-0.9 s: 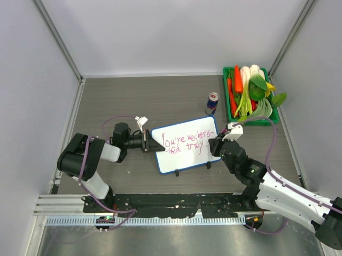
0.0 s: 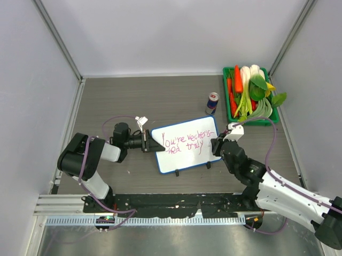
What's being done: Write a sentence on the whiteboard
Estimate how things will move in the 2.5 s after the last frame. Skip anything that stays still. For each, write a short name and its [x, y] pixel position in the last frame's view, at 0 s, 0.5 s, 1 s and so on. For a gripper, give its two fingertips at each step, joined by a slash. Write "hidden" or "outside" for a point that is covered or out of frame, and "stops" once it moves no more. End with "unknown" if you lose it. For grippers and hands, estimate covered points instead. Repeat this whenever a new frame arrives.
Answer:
white marker with magenta cap: [217, 138] [220, 139] [220, 145] [220, 162] [216, 167] [214, 168]
robot's left gripper: [164, 149]/[165, 149] [158, 150]/[164, 149] [142, 137]/[153, 134] [133, 131]/[146, 125] stops
robot's right gripper: [213, 140]/[215, 140] [214, 139]/[216, 140] [213, 148]/[214, 148] [212, 169]/[214, 170] [209, 169]/[219, 174] [209, 155]/[223, 159]

